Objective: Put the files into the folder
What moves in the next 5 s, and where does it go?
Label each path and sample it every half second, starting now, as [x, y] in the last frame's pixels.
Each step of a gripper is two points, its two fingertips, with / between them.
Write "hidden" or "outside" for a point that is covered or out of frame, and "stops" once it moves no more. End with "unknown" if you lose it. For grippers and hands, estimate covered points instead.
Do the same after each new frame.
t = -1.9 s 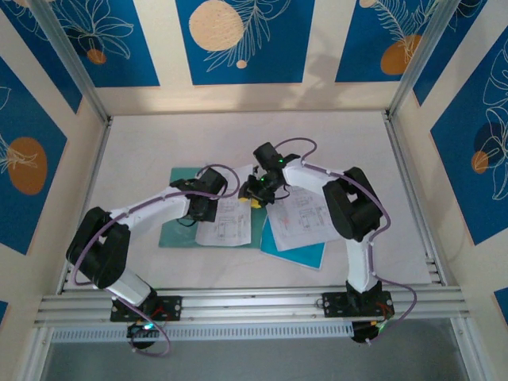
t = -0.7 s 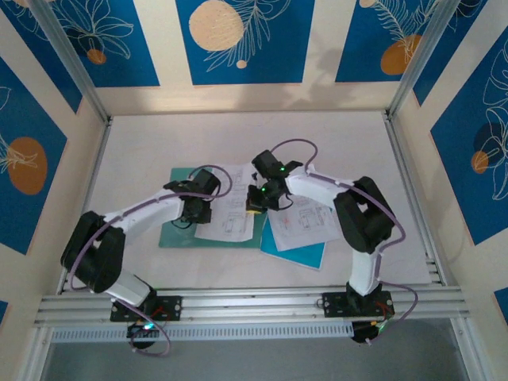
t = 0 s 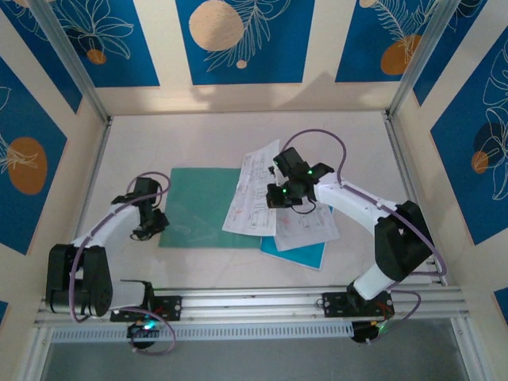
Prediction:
white sheet with drawings: [255, 190] [244, 194] [238, 194] [230, 196] [222, 198] [214, 199] [208, 201] [202, 203] [198, 205] stops
robot's right gripper: [270, 203]/[271, 203] [260, 209]/[261, 209] [254, 206]/[255, 206] [246, 209]/[247, 209] [241, 210]/[241, 210] [234, 208]/[234, 208] [228, 211]/[228, 211] [220, 215]/[220, 215] stops

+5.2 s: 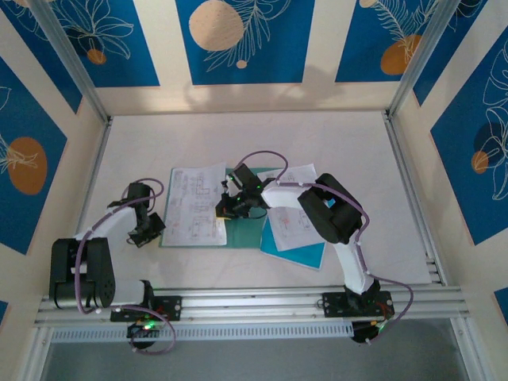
green folder with metal clip: [237, 207] [235, 208] [237, 209] [240, 210] [245, 212] [248, 213] stops
white sheet with drawings: [197, 206] [194, 207] [196, 208] [201, 210] [207, 213] [211, 215] stops
blue notebook: [298, 224] [298, 224] [298, 224] [300, 224] [305, 226] stops
robot's left gripper: [156, 236]/[156, 236] [156, 236]/[156, 236] [156, 232]/[156, 232] [190, 227]/[190, 227] [210, 242]/[210, 242] [215, 242]/[215, 242] [221, 242]/[221, 242] [220, 249]/[220, 249] stops
robot's right gripper: [216, 216]/[217, 216] [215, 219]/[215, 219] [214, 212]/[229, 215] [238, 228]/[244, 229] [250, 233]/[256, 235] [258, 228]/[266, 230] [256, 213]/[265, 219] [245, 213]/[255, 221] stops

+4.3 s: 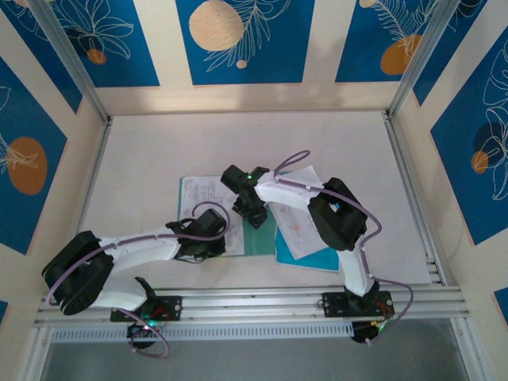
robot's left gripper: [220, 249]/[220, 249] [220, 249]/[220, 249] [216, 250]/[216, 250] [216, 250]/[216, 250] [214, 250]/[214, 250] [213, 250]/[213, 250] [212, 250]/[212, 250] [214, 239]/[215, 239] [212, 243]/[212, 243] stops
robot's right gripper: [243, 214]/[254, 223] [244, 214]/[255, 223] [245, 215]/[256, 223] [244, 214]/[256, 223] [244, 214]/[256, 223] [243, 215]/[256, 223] [243, 215]/[257, 222] [244, 216]/[258, 223] [243, 217]/[258, 222] [243, 215]/[259, 220] [242, 193]/[258, 196]

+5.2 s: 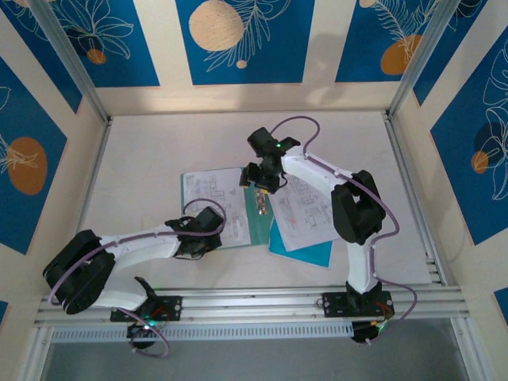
green folder with metal clip: [252, 204] [250, 205] [249, 206] [249, 206] [248, 206] [244, 210] stops
white sheet with drawings: [216, 208] [214, 209] [213, 209] [211, 210] [210, 210] [205, 213] stops
white sheet with drawings and red marks: [302, 206] [302, 206] [302, 207] [302, 207] [302, 207] [302, 208] [302, 209] [302, 209] [302, 209] [301, 209] [289, 203]
blue notebook: [304, 222] [304, 222] [304, 222] [305, 223] [305, 223] [306, 224] [306, 225] [306, 225] [304, 225] [300, 225] [291, 217]
robot's left gripper: [211, 242]/[211, 242] [209, 242]/[209, 242] [207, 243]/[207, 243] [207, 243]/[207, 243] [204, 244]/[204, 244] [195, 248]/[198, 247] [238, 242]/[251, 243] [266, 250]/[278, 252] [274, 253]/[274, 253] [266, 251]/[266, 251] [262, 248]/[262, 248]
robot's right gripper: [245, 186]/[261, 190] [249, 199]/[266, 204] [245, 202]/[260, 215] [241, 187]/[251, 202] [241, 169]/[249, 184] [258, 159]/[267, 173] [311, 208]/[321, 218] [316, 214]/[326, 223] [316, 216]/[325, 224] [318, 212]/[326, 220] [314, 211]/[322, 220]

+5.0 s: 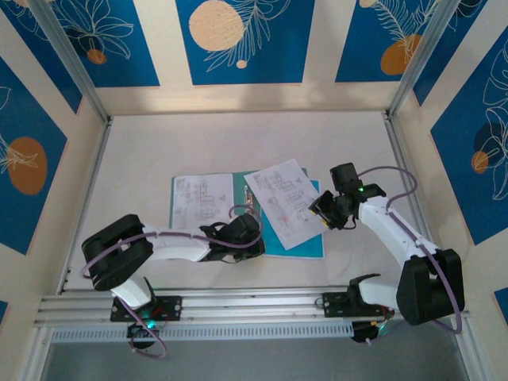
white sheet with drawings and red marks: [289, 203] [287, 201] [285, 199] [285, 198] [284, 200] [285, 206] [286, 213] [289, 212] [290, 211] [285, 209] [283, 208]
blue notebook: [291, 217] [288, 214] [284, 210] stops
robot's left gripper: [262, 248]/[262, 248] [257, 246]/[257, 246] [256, 244]/[256, 244] [257, 241]/[257, 241] [256, 241]/[256, 241] [256, 241]/[256, 241] [256, 241]/[256, 241] [256, 241]/[256, 241] [256, 241]/[256, 241] [252, 243]/[258, 238] [252, 243]/[259, 238]
robot's right gripper: [314, 211]/[322, 220] [313, 212]/[321, 220] [309, 212]/[318, 220] [300, 209]/[309, 217] [293, 215]/[301, 222] [291, 230]/[298, 239] [274, 208]/[283, 215] [271, 207]/[278, 215] [276, 204]/[282, 213] [271, 200]/[275, 209] [269, 199]/[273, 208]

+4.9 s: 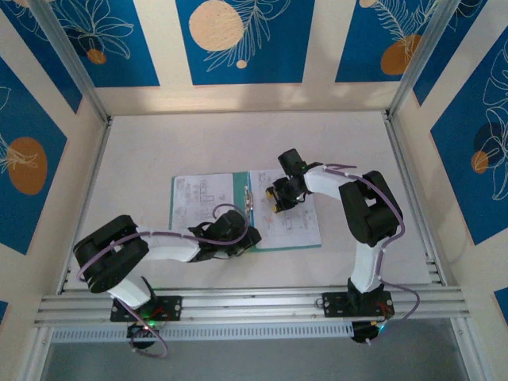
robot's right gripper: [269, 199]/[274, 208] [269, 199]/[273, 208] [269, 197]/[274, 207] [276, 186]/[285, 200] [276, 198]/[284, 208] [273, 199]/[280, 209] [273, 199]/[280, 209] [278, 198]/[285, 208] stops

